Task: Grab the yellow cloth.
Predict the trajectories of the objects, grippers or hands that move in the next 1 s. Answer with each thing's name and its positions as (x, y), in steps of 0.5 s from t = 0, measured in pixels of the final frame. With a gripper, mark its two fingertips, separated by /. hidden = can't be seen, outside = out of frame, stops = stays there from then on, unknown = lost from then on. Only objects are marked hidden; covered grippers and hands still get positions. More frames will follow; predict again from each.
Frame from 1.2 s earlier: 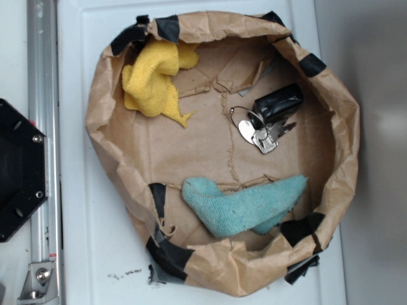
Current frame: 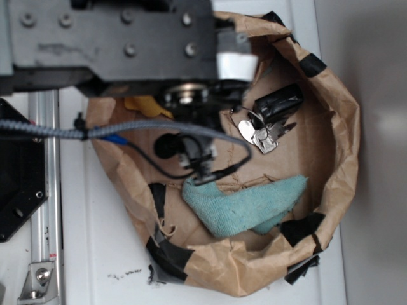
robot gripper: (193, 159)/(186, 79) (158, 138)/(157, 67) (154, 109)/(155, 66)

